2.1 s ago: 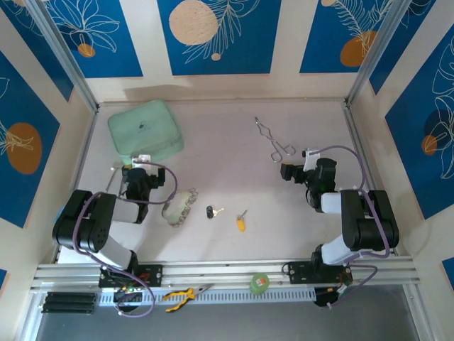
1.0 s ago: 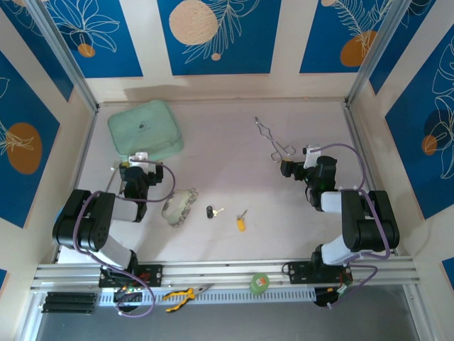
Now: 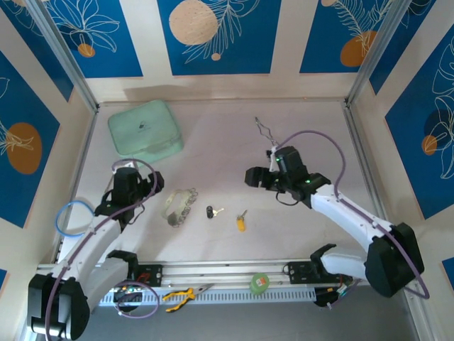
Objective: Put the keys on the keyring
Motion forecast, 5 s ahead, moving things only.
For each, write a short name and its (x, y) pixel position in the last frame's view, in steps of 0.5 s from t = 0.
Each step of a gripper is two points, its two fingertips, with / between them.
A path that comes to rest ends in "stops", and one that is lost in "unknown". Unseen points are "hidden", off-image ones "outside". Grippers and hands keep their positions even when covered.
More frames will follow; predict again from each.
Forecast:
metal key holder plate with rings: (179, 207) (179, 207) (179, 207) (179, 207) (179, 207) (180, 204) (182, 201) (186, 199) (186, 200) (184, 199) (189, 200)
robot's left gripper: (136, 186)/(157, 177) (152, 223)/(164, 212) (165, 231)/(171, 221) (172, 229)/(175, 222) (173, 228)/(175, 222) (175, 224)/(175, 224) (182, 207)/(183, 206) (192, 201)/(193, 200) (189, 209)/(189, 208) (188, 210)/(188, 209) (161, 192)/(171, 178)
robot's right gripper: (249, 176)/(265, 179) (232, 187)/(246, 187) (236, 187)/(250, 188) (238, 188)/(251, 189) (238, 187)/(252, 187) (240, 186)/(252, 186) (230, 184)/(243, 180) (213, 206)/(219, 193) (198, 214)/(198, 204) (192, 210)/(192, 208) (198, 201)/(198, 201)

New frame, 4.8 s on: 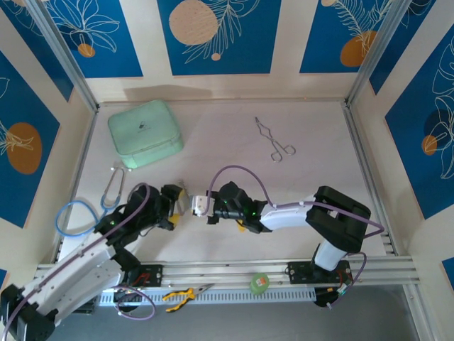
metal key holder plate with rings: (183, 199) (197, 201) (205, 204) (203, 209) (201, 214) (204, 215) (208, 217) (209, 218) (209, 218) (209, 218) (204, 215)
robot's left gripper: (178, 214)/(182, 193) (165, 177)/(184, 187) (187, 198)/(190, 208) (193, 202)/(195, 207) (196, 206)/(197, 209) (197, 208)/(197, 209) (202, 208)/(202, 209) (203, 209)/(204, 209) (204, 209)/(204, 210) (203, 207)/(204, 211) (194, 203)/(197, 212)
robot's right gripper: (192, 204)/(192, 204) (201, 197)/(201, 196) (203, 200)/(203, 200) (199, 204)/(199, 204) (199, 206)/(199, 206) (199, 207)/(198, 206) (213, 202)/(213, 195) (209, 210)/(209, 203) (205, 209)/(205, 204) (202, 206)/(202, 206) (203, 204)/(203, 204)

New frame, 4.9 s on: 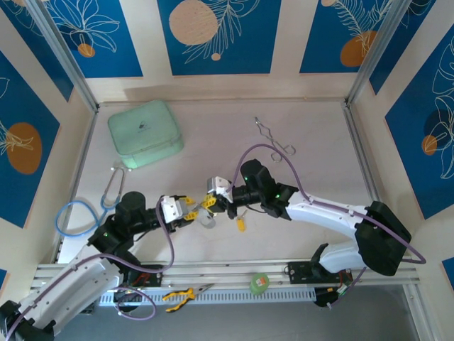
metal key holder plate with rings: (204, 215) (202, 215) (203, 215) (201, 211) (195, 202) (190, 200) (189, 206) (190, 207) (189, 207) (209, 199) (208, 203)
robot's left gripper: (195, 203)/(198, 212) (196, 206)/(199, 213) (198, 206)/(200, 210) (198, 205)/(198, 205) (189, 187)/(189, 187) (184, 188)/(185, 188) (186, 198)/(187, 197) (188, 199)/(189, 198) (175, 197)/(187, 183) (175, 180)/(187, 189) (198, 197)/(201, 209)
robot's right gripper: (203, 204)/(203, 204) (202, 203)/(202, 203) (202, 208)/(202, 208) (201, 207)/(201, 198) (208, 200)/(209, 191) (194, 206)/(195, 199) (190, 201)/(192, 194) (189, 199)/(190, 195) (191, 199)/(191, 199) (206, 194)/(206, 194) (208, 201)/(208, 201)

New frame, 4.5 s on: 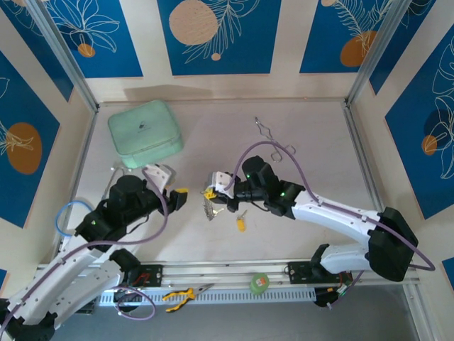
metal key holder plate with rings: (209, 199) (208, 203) (207, 208) (206, 211) (207, 212) (208, 213) (210, 213) (211, 216) (211, 215) (209, 212) (206, 207)
robot's left gripper: (175, 179)/(187, 189) (198, 197)/(201, 209) (203, 201)/(204, 207) (204, 207)/(204, 208) (205, 205)/(205, 205) (208, 204)/(208, 205) (208, 205)/(208, 205) (208, 204)/(208, 205) (208, 206)/(208, 207) (204, 195)/(204, 196) (202, 193)/(202, 194)
robot's right gripper: (206, 194)/(206, 194) (209, 201)/(209, 201) (207, 208)/(207, 208) (207, 208)/(207, 206) (221, 208)/(222, 199) (215, 209)/(216, 202) (212, 206)/(212, 201) (211, 204)/(211, 204) (211, 208)/(211, 205) (231, 185)/(237, 178) (254, 193)/(260, 191)

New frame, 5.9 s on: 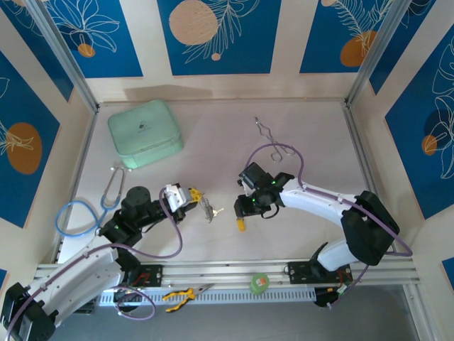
metal key holder plate with rings: (206, 206) (206, 207) (205, 207) (205, 206) (205, 206) (205, 206) (205, 206) (207, 210) (208, 215) stops
key with yellow tag: (241, 222) (241, 222) (241, 222) (241, 222) (239, 218) (237, 213) (235, 212) (231, 214) (223, 215) (216, 214) (214, 212)
robot's left gripper: (201, 194)/(201, 195) (201, 194)/(201, 195) (201, 194)/(201, 195) (201, 194)/(201, 195) (201, 194)/(201, 195) (201, 194)/(201, 195) (201, 194)/(201, 195) (202, 197)/(202, 198) (205, 205)/(205, 206) stops
robot's right gripper: (240, 212)/(247, 210) (237, 214)/(244, 212) (236, 216)/(241, 215) (239, 217)/(241, 217) (239, 214)/(239, 214) (239, 204)/(239, 204) (236, 206)/(236, 206) (232, 210)/(232, 210) (222, 213)/(222, 213) (214, 210)/(214, 210) (212, 208)/(212, 208)

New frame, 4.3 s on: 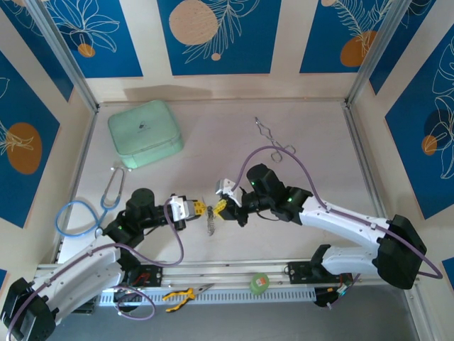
metal key holder plate with rings: (209, 217) (209, 216) (209, 215) (209, 214) (209, 211) (209, 210) (209, 212) (201, 213) (209, 210) (212, 210) (213, 213)
robot's left gripper: (206, 207)/(206, 208) (206, 207)/(206, 208) (205, 206)/(206, 207) (205, 205)/(205, 206) (205, 197)/(206, 198) (204, 197)/(204, 198) (204, 200)/(204, 200) (204, 200)/(204, 200) (205, 199)/(205, 200) (205, 200)/(205, 200) (203, 195)/(207, 204)
robot's right gripper: (215, 211)/(215, 211) (212, 208)/(212, 208) (213, 205)/(213, 205) (212, 205)/(214, 200) (219, 199)/(221, 189) (216, 204)/(217, 196) (213, 201)/(214, 197) (211, 201)/(211, 200) (211, 201)/(211, 195) (208, 202)/(208, 198) (210, 204)/(210, 204)

